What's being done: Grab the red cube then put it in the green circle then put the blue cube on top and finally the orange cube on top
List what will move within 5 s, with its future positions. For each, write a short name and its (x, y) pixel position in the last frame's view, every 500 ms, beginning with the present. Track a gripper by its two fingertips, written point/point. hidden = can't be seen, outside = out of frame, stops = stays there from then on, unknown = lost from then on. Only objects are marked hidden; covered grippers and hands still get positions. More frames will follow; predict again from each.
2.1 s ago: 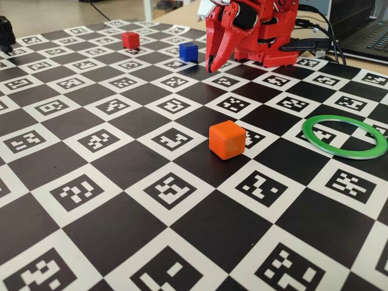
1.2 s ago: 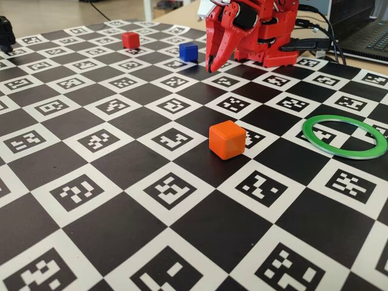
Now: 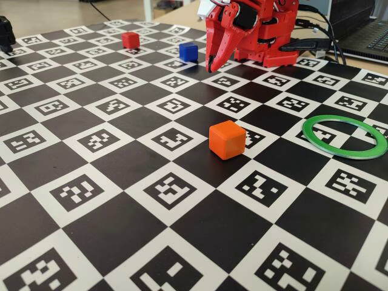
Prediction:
red robot gripper: (212, 72)/(209, 72) (212, 72)/(209, 72) (212, 72)/(209, 72) (212, 72)/(209, 72) (214, 69)/(210, 69) outside outside outside outside outside (113, 21)/(142, 18)

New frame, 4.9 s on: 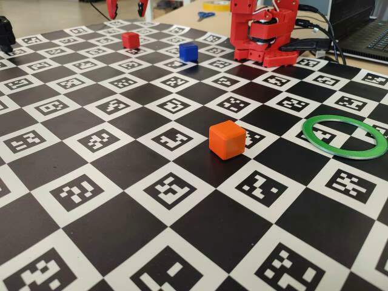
red cube: (131, 41) (131, 41) (131, 41) (131, 41) (132, 40) (135, 40) (134, 30) (130, 13) (126, 0) hidden (223, 22)
red robot gripper: (113, 19)/(142, 16) (115, 35)/(142, 32) (113, 42)/(141, 38) (116, 44)/(141, 39) (120, 44)/(142, 40) (126, 45)/(144, 40) (127, 35)/(143, 30) (121, 16)/(140, 12) (116, 2)/(136, 0) outside (212, 29)/(233, 21)

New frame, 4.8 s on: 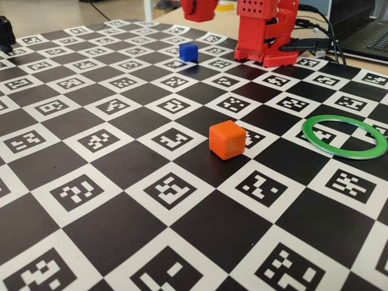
red cube: (199, 9) (259, 41) (333, 81) (335, 92) (337, 102) (339, 113) (342, 115) (346, 118) (350, 120) (350, 121) (348, 122)
red robot gripper: (189, 14)/(210, 8) (248, 53)/(267, 40) (330, 93)/(339, 78) (332, 103)/(341, 88) (333, 113)/(343, 98) (335, 122)/(344, 108) (339, 126)/(347, 111) (344, 129)/(350, 113) (350, 130)/(354, 115) (349, 131)/(354, 116) (347, 135)/(352, 118)

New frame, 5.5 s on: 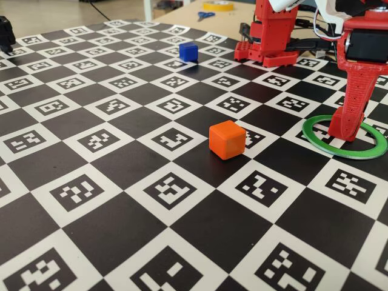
red robot gripper: (346, 139)/(352, 121) (338, 132)/(349, 113) (332, 99)/(342, 76) (278, 34)/(294, 30) outside (130, 7)/(173, 10) (128, 18)/(169, 21) (139, 30)/(176, 32) (156, 32)/(190, 33) (173, 38)/(205, 38) (174, 45)/(205, 45)

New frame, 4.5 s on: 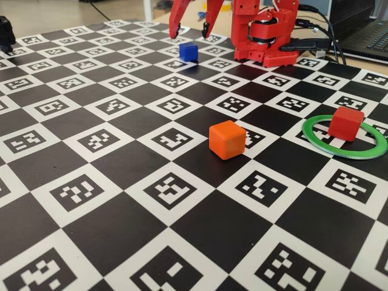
blue cube: (189, 52) (189, 52) (189, 52) (189, 52) (189, 52) (191, 52) (190, 45) (187, 37) (187, 26) (191, 10) hidden
red robot gripper: (173, 38)/(205, 38) (174, 45)/(205, 45) (174, 52)/(204, 52) (172, 56)/(201, 55) (171, 56)/(199, 55) (179, 57)/(200, 55) (178, 52)/(199, 49) (175, 45)/(197, 42) (175, 33)/(197, 30) (178, 14)/(201, 11) outside

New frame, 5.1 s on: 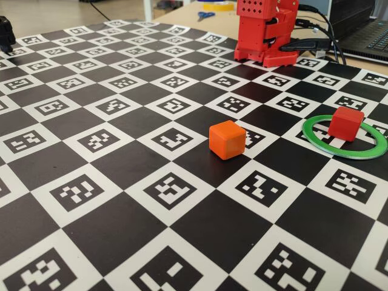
blue cube: hidden (298, 21) (331, 38) (359, 61) (361, 76) (362, 90) (355, 97) (354, 100) stops
red robot gripper: outside (287, 35)/(305, 21) (322, 53)/(337, 37) (350, 78)/(362, 60) (351, 92)/(364, 74) (353, 106)/(365, 89) (346, 113)/(359, 95) (345, 116)/(358, 98) (337, 119)/(357, 98) (322, 104)/(345, 85) (302, 77)/(326, 63)

